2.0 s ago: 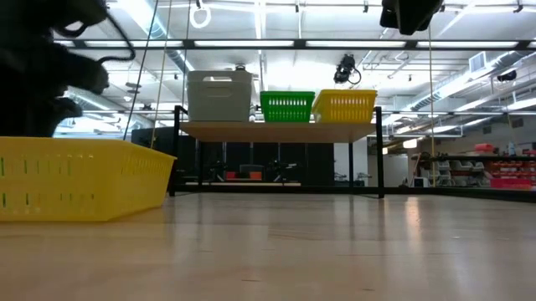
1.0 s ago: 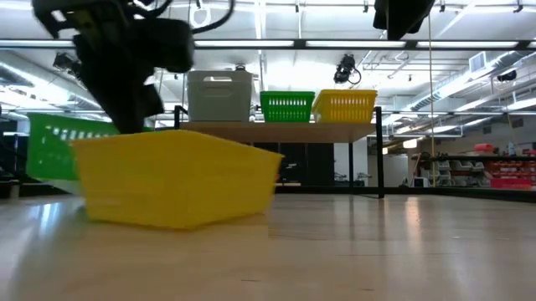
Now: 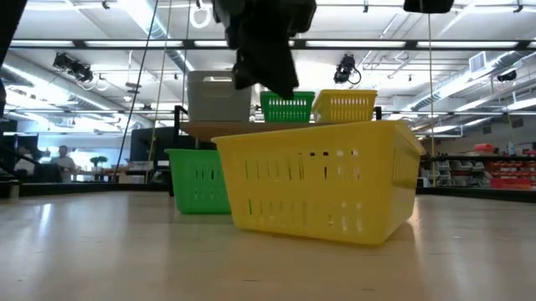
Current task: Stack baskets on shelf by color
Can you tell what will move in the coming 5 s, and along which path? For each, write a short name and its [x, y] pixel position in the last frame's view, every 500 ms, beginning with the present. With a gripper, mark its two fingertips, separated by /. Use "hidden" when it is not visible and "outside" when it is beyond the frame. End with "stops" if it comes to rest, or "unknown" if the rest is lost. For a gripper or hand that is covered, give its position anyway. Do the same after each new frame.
yellow slotted basket: [320, 182] [320, 182] [320, 182] [345, 174] [370, 166] [385, 80] [362, 61] [349, 72] [344, 82] [343, 88] [343, 96]
robot's left gripper: [289, 98]/[292, 87] [202, 80]/[198, 68] [171, 55]/[171, 42] [175, 41]/[186, 29] [187, 15]/outside [187, 14]/outside [209, 16]/outside [211, 10]/outside [212, 12]/outside [221, 39]/[230, 26] [210, 89]/[217, 74]
robot's right gripper: outside/[431, 12] [401, 2]/[397, 42] outside/[362, 50] [339, 130]/[351, 172] [402, 182]/[402, 183] [415, 46]/[414, 46] [381, 50]/[381, 50] [360, 65]/[360, 65] [363, 83]/[363, 83] [364, 83]/[362, 83] [367, 43]/[368, 48]

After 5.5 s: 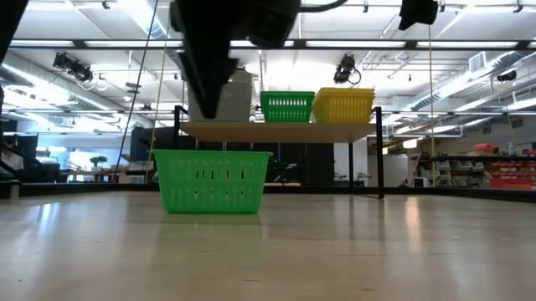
green slotted basket: [213, 181] [213, 181] [242, 159] [291, 45] [295, 33] [283, 64] [284, 69] [280, 74] [283, 85] [287, 103] [287, 103]
robot's left gripper: [210, 115]/[212, 96] [194, 192]/[191, 193] [225, 168]/[225, 167] [291, 48]/[291, 48] [293, 45]/[293, 45] [283, 73]/[283, 73] [287, 75]/[287, 75] [279, 82]/[279, 81] [280, 82]/[281, 81] [282, 79]/[283, 78] [305, 12]/[308, 7]
robot's right gripper: [401, 17]/[401, 30] [411, 7]/[409, 21] [413, 3]/[412, 18] outside/[417, 10] [415, 4]/[413, 17] [411, 6]/[412, 19] [407, 6]/[409, 19] [407, 6]/[409, 19] [407, 6]/[409, 19] outside/[425, 13] [524, 2]/[516, 24]

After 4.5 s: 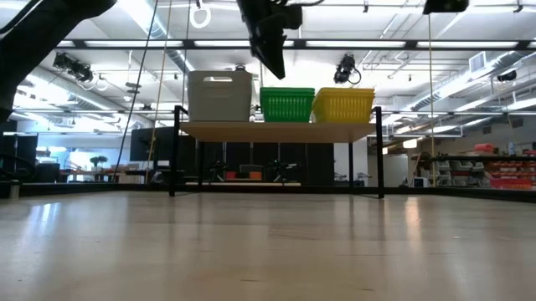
gray bin with handles: hidden hidden hidden hidden hidden [496, 150] [354, 70] [275, 24] [260, 17] [246, 30] [245, 40]
robot's left gripper: [282, 79]/[283, 78] [305, 12]/[308, 7] outside outside outside outside outside outside outside outside outside
robot's right gripper: outside/[425, 13] [524, 2]/[516, 24] outside outside outside outside [357, 30]/[356, 31] outside outside [226, 13]/[227, 13] [226, 29]/[227, 29]

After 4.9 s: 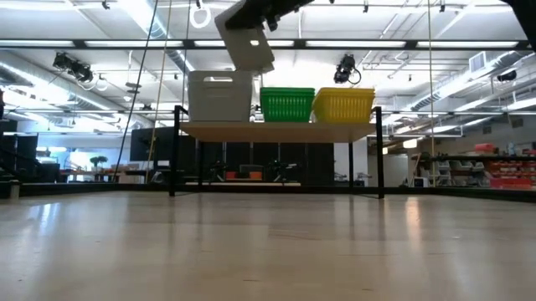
gray bin with handles: [245, 38] [243, 45] [231, 62] [227, 69] [227, 69] [227, 69] [227, 68] [228, 66] [229, 65] stops
robot's left gripper: outside outside outside outside outside [226, 33]/[227, 25] [226, 40]/[227, 35] [230, 53]/[230, 51] [230, 44]/[230, 44] [231, 37]/[231, 37] [238, 34]/[238, 34]
robot's right gripper: [227, 22]/[227, 23] [225, 31]/[225, 31] [224, 31]/[227, 34] outside [286, 23]/[290, 38] outside/[398, 14] outside outside outside stops

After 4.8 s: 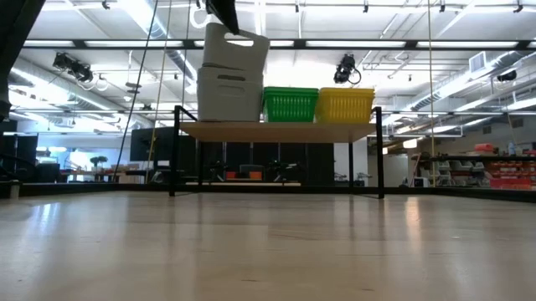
gray bin with handles: [234, 58] [230, 73] [228, 81] [228, 82] [230, 83] stops
robot's left gripper: [237, 35]/[237, 35] [236, 35]/[236, 33] [235, 36]/[237, 32] [235, 36]/[236, 31] [242, 58]/[243, 53] [241, 64]/[241, 61] [239, 54]/[239, 54] [238, 50]/[238, 50] [190, 39]/[190, 39] [197, 16]/[197, 12] [217, 61]/[214, 52]

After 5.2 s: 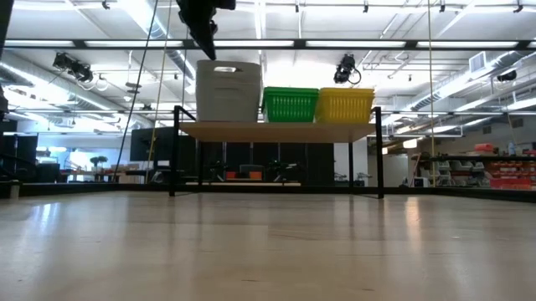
robot's left gripper: [213, 65]/[210, 59] [193, 67]/[193, 65] [195, 63]/[195, 62] [206, 57]/[206, 55] [212, 56]/[212, 55] [213, 34]/[212, 29] [198, 61]/[195, 53] [203, 68]/[202, 64] [207, 66]/[207, 65] [212, 66]/[212, 64] [210, 57]/[211, 54]

